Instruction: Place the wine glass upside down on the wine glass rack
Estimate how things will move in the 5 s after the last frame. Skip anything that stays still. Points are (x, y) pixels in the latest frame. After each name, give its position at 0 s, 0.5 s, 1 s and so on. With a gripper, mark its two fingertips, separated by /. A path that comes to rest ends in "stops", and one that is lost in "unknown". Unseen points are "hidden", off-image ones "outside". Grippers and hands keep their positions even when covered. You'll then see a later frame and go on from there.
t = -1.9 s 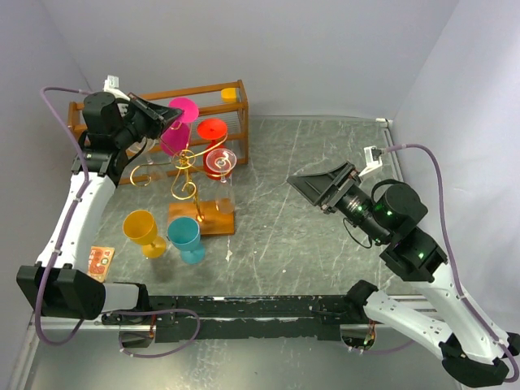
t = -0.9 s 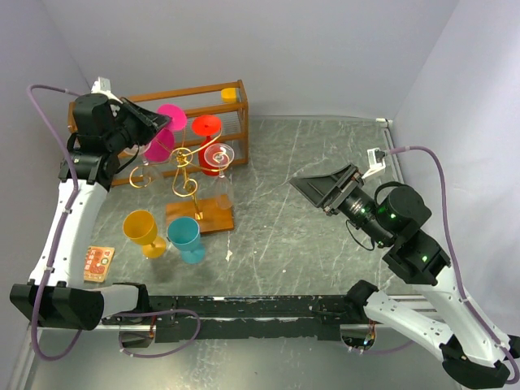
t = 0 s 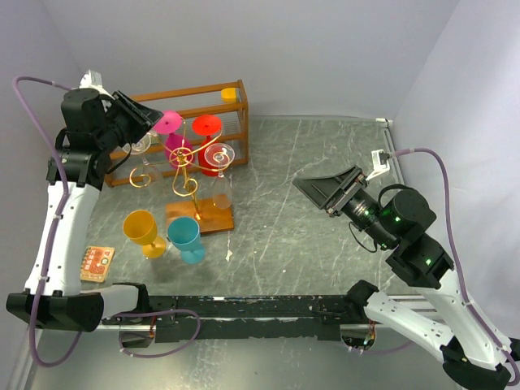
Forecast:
blue wine glass: (186, 238) (186, 238) (186, 238) (186, 238) (186, 238) (186, 238) (185, 236) (196, 234) (204, 232) (193, 227) (180, 225)
robot's left gripper: (155, 120)/(160, 115) (138, 126)/(151, 119) (130, 170)/(150, 174) (127, 184)/(147, 189) (113, 196)/(135, 199) (115, 202)/(136, 203) (121, 201)/(141, 202) (126, 203)/(145, 201) (142, 233)/(156, 219) (155, 243)/(159, 225) (152, 240)/(154, 221)
robot's right gripper: (295, 179)/(302, 183) (284, 184)/(295, 188) (257, 202)/(273, 201) (218, 243)/(237, 239) (207, 238)/(226, 239) (194, 234)/(211, 235) (200, 225)/(207, 226) (215, 227)/(216, 227) (230, 222)/(231, 222) (217, 217)/(218, 217) (202, 214)/(203, 214)

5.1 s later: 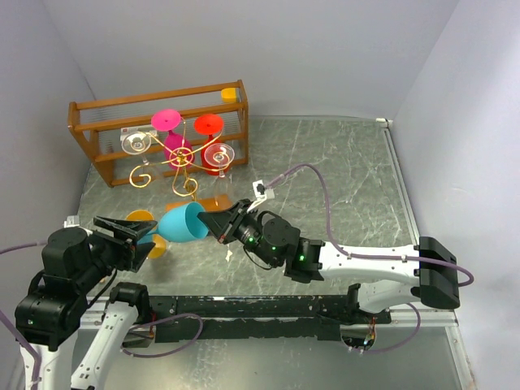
blue wine glass: (176, 225) (169, 229) (163, 230) (158, 227) (153, 226) (155, 230) (156, 233) (160, 236) (165, 239) (179, 233) (203, 219)
robot's left gripper: (153, 242)/(154, 222) (147, 236)/(147, 226) (143, 222)/(142, 218) (140, 212)/(140, 212) (125, 207)/(125, 207) (139, 208)/(139, 208) (158, 212)/(158, 212) (166, 217)/(166, 217) (171, 220)/(171, 220) (158, 216)/(174, 234) (137, 216)/(156, 231)
robot's right gripper: (200, 214)/(201, 214) (194, 221)/(195, 221) (191, 229)/(192, 229) (191, 235)/(192, 235) (201, 245)/(212, 237) (195, 246)/(205, 234) (188, 222)/(197, 223) (176, 217)/(180, 221) (176, 214)/(177, 217) (186, 215)/(187, 215) (211, 202)/(212, 203)

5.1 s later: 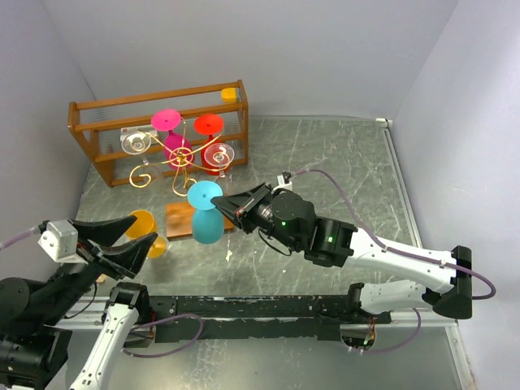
blue wine glass: (207, 217) (208, 199) (201, 190) (193, 191) (185, 198) (188, 199) (193, 200) (197, 202) (204, 202) (208, 200) (205, 207)
robot's left gripper: (135, 216)/(154, 230) (125, 209)/(145, 221) (124, 207)/(145, 217) (112, 202)/(135, 210) (94, 199)/(118, 201) (108, 198)/(129, 195) (107, 219)/(123, 205) (109, 234)/(123, 215) (113, 242)/(125, 222) (115, 245)/(126, 225) (113, 247)/(124, 226)
robot's right gripper: (214, 199)/(214, 200) (215, 180)/(215, 180) (204, 174)/(205, 175) (186, 176)/(187, 176) (181, 182)/(181, 183) (184, 185)/(184, 185) (195, 184)/(196, 185) (195, 189)/(195, 190) (206, 188)/(206, 189) (211, 184)/(212, 185) (214, 184)/(218, 187)

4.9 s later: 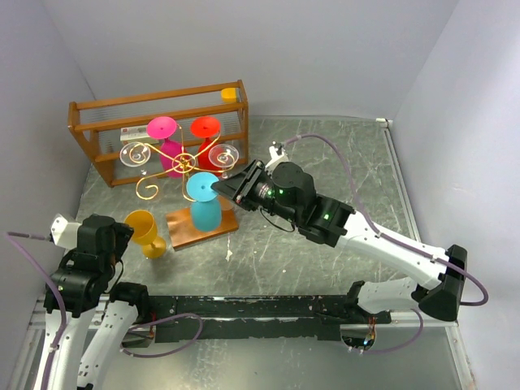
yellow wine glass: (144, 232) (144, 232) (145, 231) (131, 224) (108, 222) (76, 211) (80, 191) (140, 164) (185, 147) (197, 148) (203, 152)
robot's left gripper: (113, 247)/(125, 226) (115, 248)/(126, 228) (128, 238)/(131, 233) (117, 233)/(117, 233) (91, 237)/(91, 237) (49, 231)/(49, 231) (47, 208)/(47, 208) (114, 158)/(114, 158) (155, 140)/(155, 140) (167, 144)/(167, 144) (174, 153)/(174, 153)
robot's right gripper: (214, 185)/(217, 187) (222, 179)/(233, 187) (230, 177)/(241, 184) (238, 178)/(248, 184) (244, 186)/(255, 193) (243, 186)/(255, 192) (234, 177)/(243, 180) (221, 153)/(225, 159) (228, 143)/(230, 151) (235, 133)/(235, 142) (228, 132)/(229, 141)

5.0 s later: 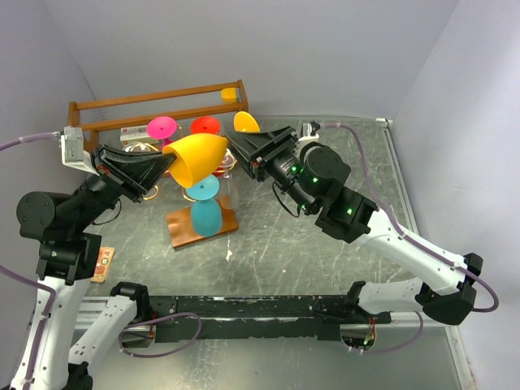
yellow wine glass: (204, 153) (206, 161) (207, 176) (185, 218) (164, 231) (153, 234) (149, 235) (149, 233) (149, 230) (156, 225) (164, 218)
robot's left gripper: (174, 155)/(174, 155) (176, 170)/(177, 172) (151, 180)/(161, 194) (132, 179)/(140, 192) (131, 187)/(134, 184) (126, 195)/(127, 190) (126, 198)/(126, 198) (117, 202)/(117, 202) (118, 200)/(118, 200) (135, 202)/(135, 202) (147, 189)/(147, 189)
robot's right gripper: (228, 133)/(229, 140) (225, 134)/(225, 135) (227, 144)/(227, 144) (190, 188)/(190, 187) (158, 208)/(159, 206) (140, 215)/(140, 214) (135, 218)/(136, 216) (132, 227)/(135, 212) (160, 238)/(163, 208) (189, 245)/(189, 215) (210, 243)/(209, 214)

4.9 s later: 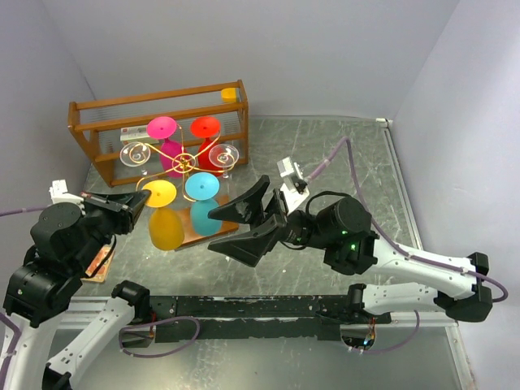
yellow wine glass: (164, 219) (167, 208) (165, 202) (162, 200) (158, 199) (153, 203) (153, 208) (153, 213) (147, 216) (157, 214) (157, 211)
robot's left gripper: (148, 191)/(148, 191) (148, 179)/(148, 179) (146, 175)/(146, 175) (144, 174)/(144, 174) (140, 173)/(140, 173) (134, 178)/(134, 178) (130, 185)/(130, 185) (136, 189)/(136, 189) (142, 195)/(142, 194) (141, 205)/(144, 196) (131, 219)/(145, 201)
robot's right gripper: (209, 243)/(209, 214) (216, 236)/(216, 211) (220, 233)/(220, 208) (219, 232)/(218, 209) (220, 234)/(219, 211) (221, 236)/(220, 213) (221, 235)/(220, 213) (221, 235)/(220, 213) (221, 235)/(220, 213) (221, 235)/(220, 213) (225, 227)/(231, 212)

